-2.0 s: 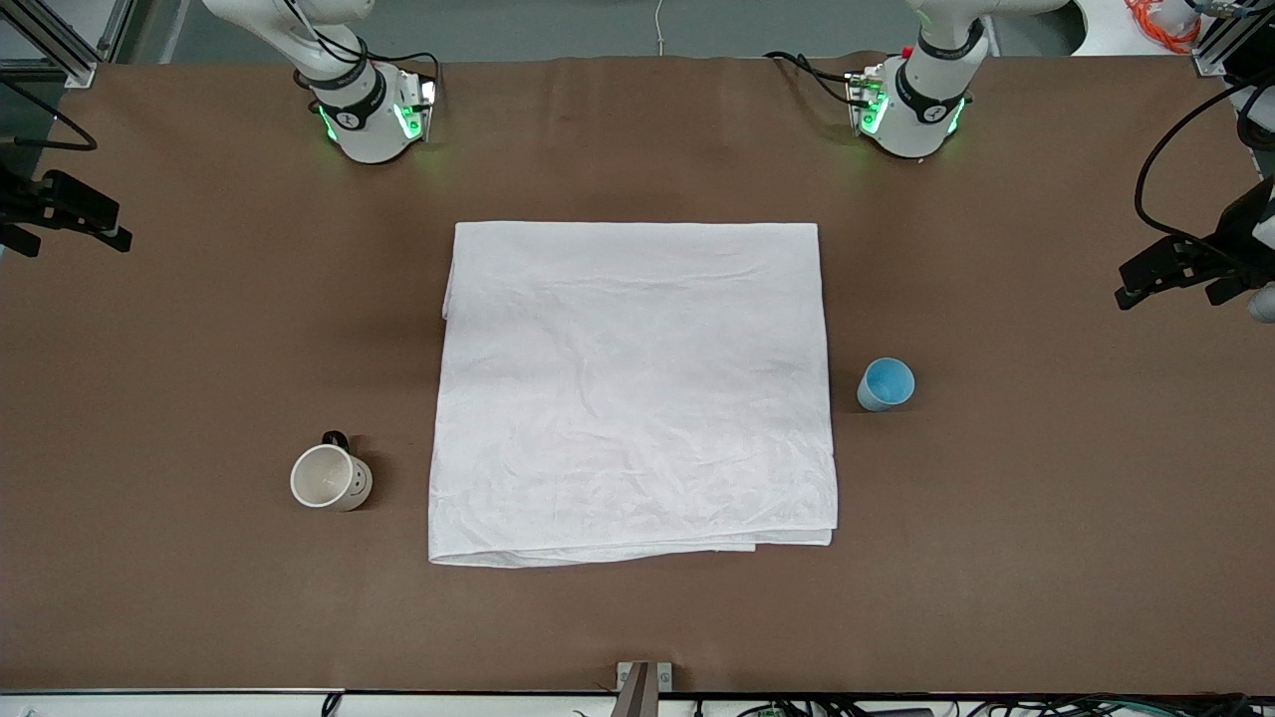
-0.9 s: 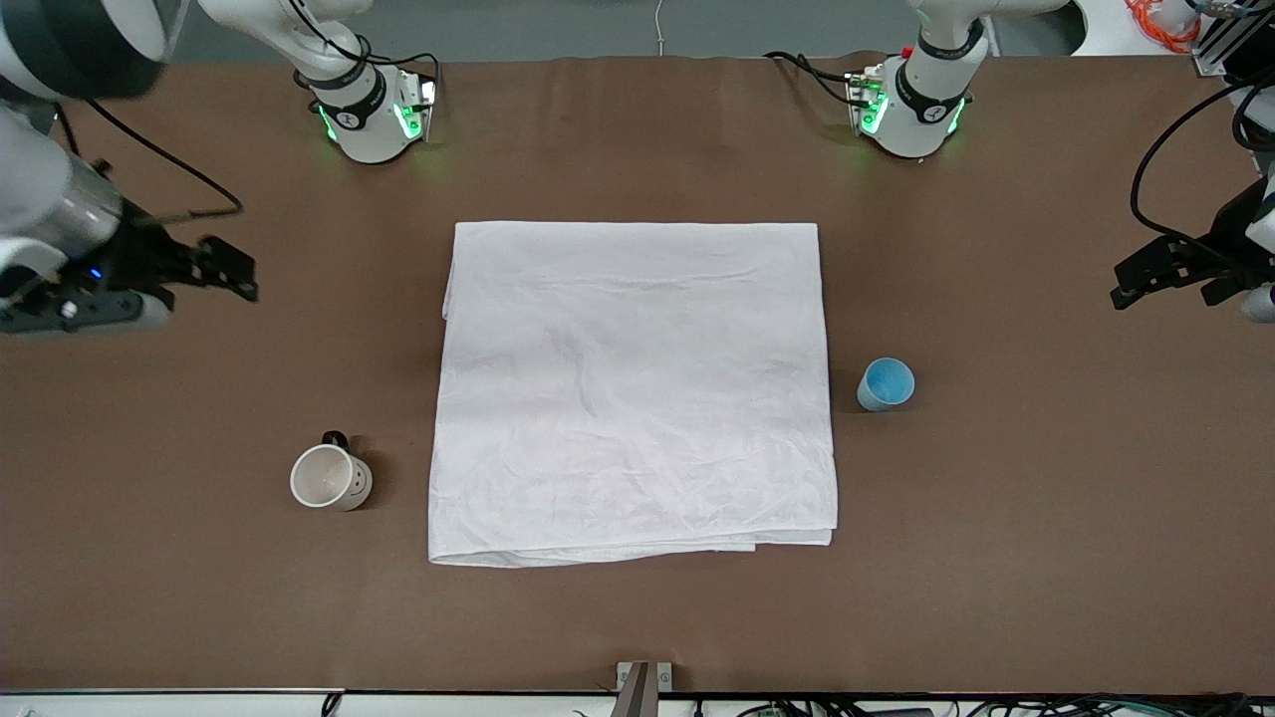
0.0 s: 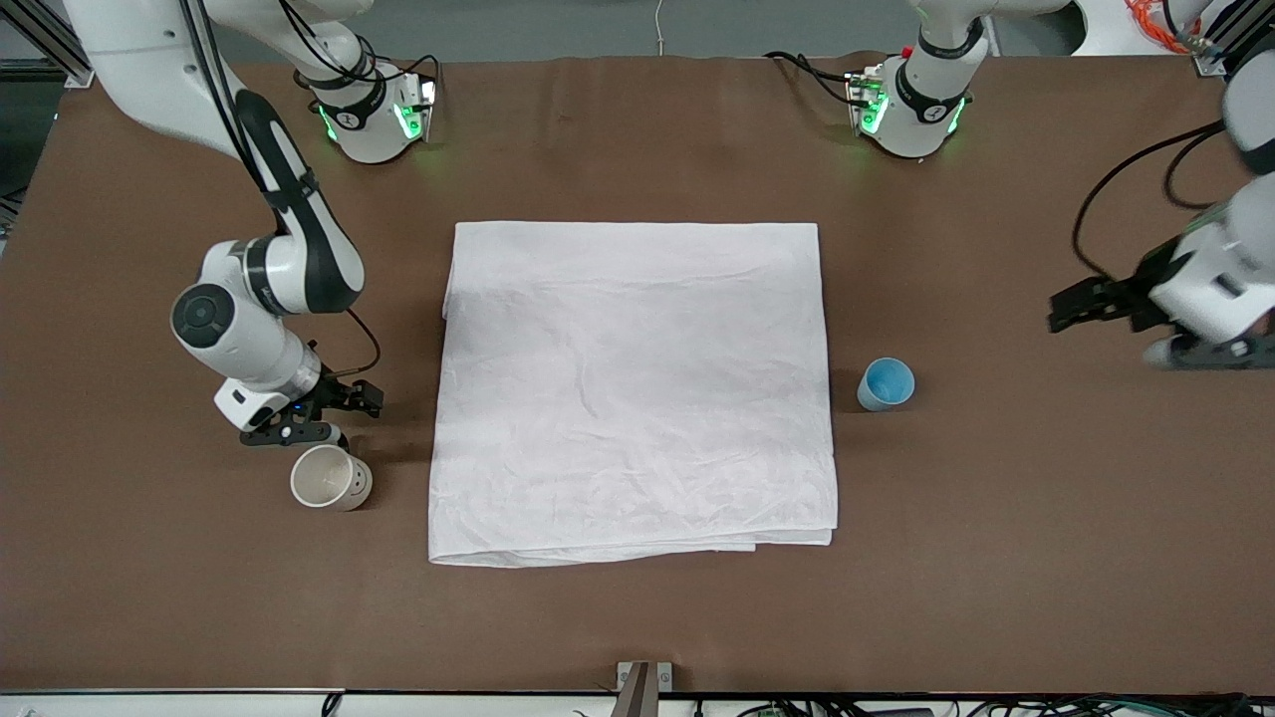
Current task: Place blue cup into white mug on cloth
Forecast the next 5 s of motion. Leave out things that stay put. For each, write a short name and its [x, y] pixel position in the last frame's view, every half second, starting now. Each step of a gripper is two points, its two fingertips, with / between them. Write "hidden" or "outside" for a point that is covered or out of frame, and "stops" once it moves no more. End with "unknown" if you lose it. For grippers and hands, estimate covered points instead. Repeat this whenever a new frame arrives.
white mug: [331, 474] [331, 474] [331, 474] [333, 474] [335, 474] [380, 465] [555, 393] [623, 368] [634, 370] stops
blue cup: [887, 384] [887, 384] [887, 384] hidden hidden hidden hidden hidden hidden [797, 421] [728, 393]
robot's left gripper: [1052, 327]/[1128, 326] [913, 391]/[978, 400] [837, 392]/[893, 398] [829, 380]/[884, 383] [830, 381]/[880, 384] [851, 384]/[866, 384] [864, 393]/[866, 393] [870, 413]/[873, 413] [800, 417]/[803, 418] [766, 418]/[768, 418] [687, 390]/[689, 391]
robot's right gripper: [319, 418]/[373, 413] [307, 441]/[361, 435] [314, 445]/[366, 440] [332, 449]/[357, 448] [340, 444]/[345, 444] [378, 435]/[383, 435] [567, 363]/[572, 363] [633, 338]/[638, 339] [624, 336]/[648, 337] [570, 311]/[627, 318] [312, 281]/[382, 291]

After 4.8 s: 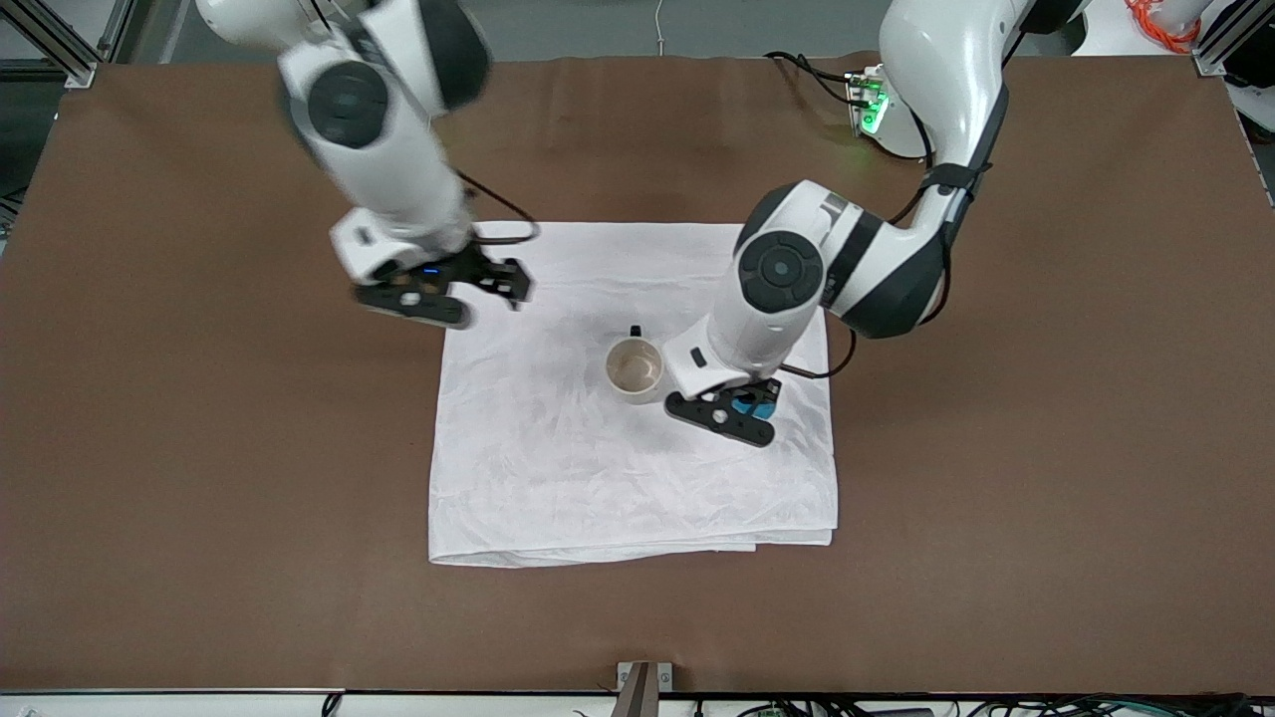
blue cup: [751, 402] [696, 380] [648, 361] [639, 361] stops
robot's left gripper: [717, 397]/[720, 398] [651, 377]/[653, 378] [622, 354]/[624, 355] [618, 348]/[620, 349] [622, 349]/[627, 352] [622, 342]/[643, 354] [747, 382]/[784, 392] [984, 433]/[1063, 430] [1144, 364]/[1228, 355] [1130, 339]/[1212, 332] [1123, 348]/[1204, 340]
robot's right gripper: [448, 290]/[513, 303] [183, 265]/[257, 274] [108, 254]/[186, 260] [73, 252]/[151, 259] [87, 253]/[169, 257] [79, 249]/[161, 251] stops

